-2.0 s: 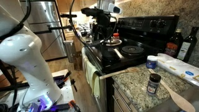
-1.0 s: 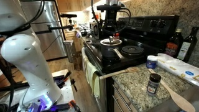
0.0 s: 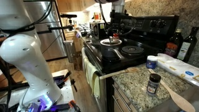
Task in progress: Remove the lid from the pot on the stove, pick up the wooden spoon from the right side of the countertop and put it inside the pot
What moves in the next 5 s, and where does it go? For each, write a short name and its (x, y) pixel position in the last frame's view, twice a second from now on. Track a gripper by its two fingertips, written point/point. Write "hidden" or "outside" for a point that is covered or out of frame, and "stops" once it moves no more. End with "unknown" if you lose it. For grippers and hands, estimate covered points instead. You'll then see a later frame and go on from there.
glass pot lid: (111, 42) (111, 42) (110, 42) (110, 42) (112, 41) (114, 36) (110, 32) (104, 32) (102, 33) (100, 38) (99, 43)
gripper: (118, 38)/(108, 37) (116, 39)/(105, 38) (112, 41)/(106, 40) (110, 41)/(108, 40) (113, 40)/(111, 39) (113, 35)/(111, 35) (106, 30)/(105, 30) (101, 29)/(100, 29) (100, 32)/(99, 32) (99, 36)/(98, 36) (97, 43)/(96, 43)

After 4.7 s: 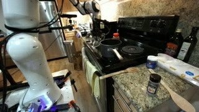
glass pot lid: (98, 42) (99, 44) (100, 46) (101, 48) stops
gripper: (97, 40)/(96, 40) (97, 44)/(96, 44) (100, 46)/(98, 46) (104, 46)/(98, 46) (106, 40)/(99, 41) (103, 34)/(95, 35) (102, 32)/(94, 33) (107, 28)/(99, 29) (124, 15)/(115, 18) (135, 14)/(126, 17) (135, 17)/(129, 19)

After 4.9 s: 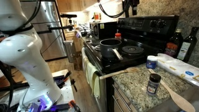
gripper: (135, 16)/(128, 18) (141, 26)/(137, 27) (140, 25)/(138, 26) (143, 36)/(146, 35) (142, 46)/(148, 45) (138, 48)/(147, 46) (140, 58)/(151, 56) (141, 61)/(154, 59) (143, 66)/(156, 64) (145, 71)/(158, 69) (145, 75)/(158, 73)

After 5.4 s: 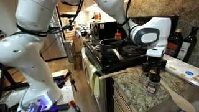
wooden spoon: (174, 94) (174, 93) (175, 92) (176, 74) (164, 55) (146, 35) (139, 31) (136, 32) (134, 33) (129, 34) (121, 35)
gripper: (147, 76)/(157, 74) (151, 76)/(155, 75) (151, 74)/(155, 73) (153, 64)/(156, 63) (145, 44)/(148, 43) (124, 33)/(126, 32) (119, 34)/(121, 34) (117, 36)/(118, 36) (117, 36)/(118, 36) (115, 37)/(114, 37) (107, 38)/(105, 38)

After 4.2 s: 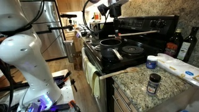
wooden spoon: (133, 34) (126, 35) (118, 36) (111, 37) (107, 39) (107, 40) (108, 41) (112, 44) stops
gripper: (117, 36)/(117, 36) (113, 38)/(111, 38) (105, 38)/(103, 38) (106, 37)/(103, 37) (104, 37)/(100, 37) (106, 37)/(102, 37) (111, 38)/(106, 38) (115, 39)/(106, 39) (114, 34)/(102, 34) (112, 34)/(100, 34) (104, 34)/(94, 32)

